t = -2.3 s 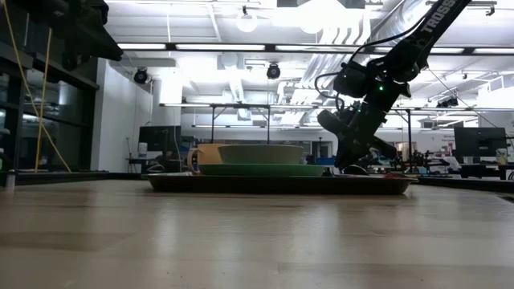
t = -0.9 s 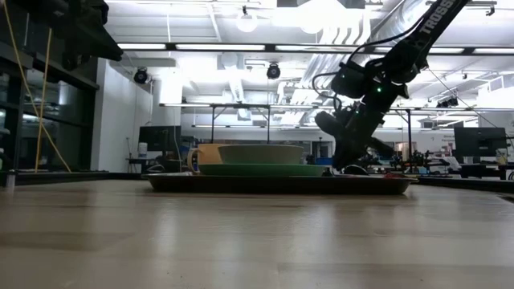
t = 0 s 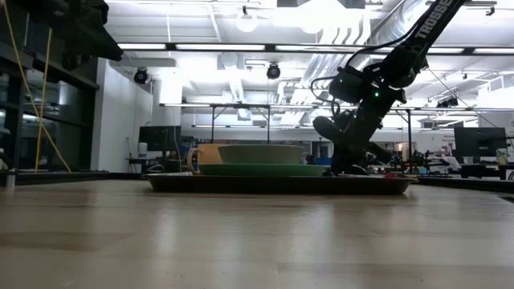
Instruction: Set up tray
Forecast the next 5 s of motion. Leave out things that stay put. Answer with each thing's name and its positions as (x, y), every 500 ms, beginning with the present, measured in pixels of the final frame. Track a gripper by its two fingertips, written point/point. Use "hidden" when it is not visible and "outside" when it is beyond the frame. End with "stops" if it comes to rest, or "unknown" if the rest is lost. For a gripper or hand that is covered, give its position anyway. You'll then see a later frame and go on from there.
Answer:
robot's left gripper: (121, 61)/(122, 54) (121, 61)/(122, 54) (121, 61)/(122, 54) (121, 62)/(122, 55) (121, 62)/(122, 55) (121, 61)/(122, 54) (121, 61)/(122, 54) (121, 61)/(122, 54) (120, 60)/(121, 53) (117, 38)/(116, 30) (117, 22)/(117, 14)
robot's right gripper: (331, 173)/(332, 173) (332, 173)/(333, 174) (326, 176)/(327, 177) (324, 175)/(326, 176) (322, 173)/(324, 174) (327, 162)/(329, 162) (352, 130)/(353, 131) (401, 105)/(404, 107) (442, 94)/(445, 96) (462, 89)/(465, 91) (455, 92)/(458, 93)

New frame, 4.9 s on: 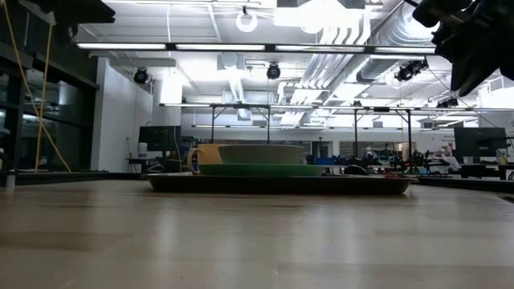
robot's left gripper: (115, 24)/(115, 16) (130, 23)/(129, 14) (128, 45)/(128, 37) (129, 67)/(129, 60) (141, 90)/(141, 84) stops
robot's right gripper: (456, 92)/(459, 93) (453, 93)/(456, 94) (447, 97)/(450, 98) (442, 98)/(445, 100) (439, 97)/(442, 98) (445, 99)/(448, 100) (505, 119)/(510, 120) outside outside outside (509, 206)/outside

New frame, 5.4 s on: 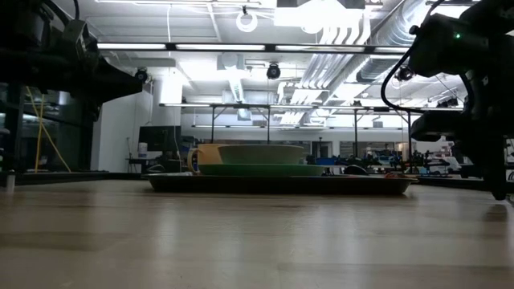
knife with cream handle: (512, 199) (507, 197) (503, 195) (500, 194) (500, 196) (500, 198) (500, 196) (501, 193) (502, 190) (490, 161) (449, 137)
robot's right gripper: (511, 208)/outside outside outside outside (492, 158)/(495, 158) (503, 166)/outside outside outside outside outside (441, 134)/(446, 133)

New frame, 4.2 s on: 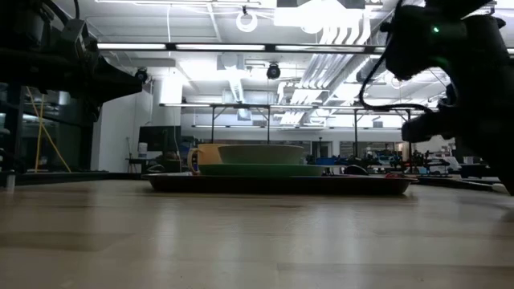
knife with cream handle: (503, 189) (482, 143) (427, 133) (373, 141) (363, 151) (356, 160) (358, 164) (364, 169) (374, 176) (379, 177) (382, 177)
robot's right gripper: outside (488, 151)/(495, 150) (420, 136)/(425, 135) (368, 142)/(371, 142) (350, 146)/(353, 146) (353, 163)/(356, 163) (358, 168)/(361, 168) (360, 174)/(364, 175) (361, 181)/(365, 181) stops

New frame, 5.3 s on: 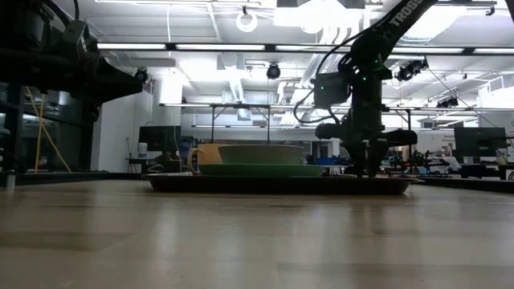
robot's left gripper: (142, 91)/(142, 84) (142, 91)/(142, 84) (142, 82)/(141, 75) (141, 81)/(141, 73) (133, 42)/(128, 31) (133, 53)/(128, 42) (134, 55)/(129, 45) (136, 65)/(131, 56) (135, 60)/(129, 51) (134, 66)/(129, 58) (134, 75)/(129, 68)
robot's right gripper: (360, 181)/(368, 181) (355, 162)/(362, 163) (352, 112)/(356, 114) (376, 69)/(379, 71) (384, 39)/(386, 44) (399, 25)/(400, 29) (403, 31)/(403, 36) (402, 47)/(402, 53) (392, 71)/(390, 76) (390, 81)/(389, 86) (392, 83)/(390, 87)

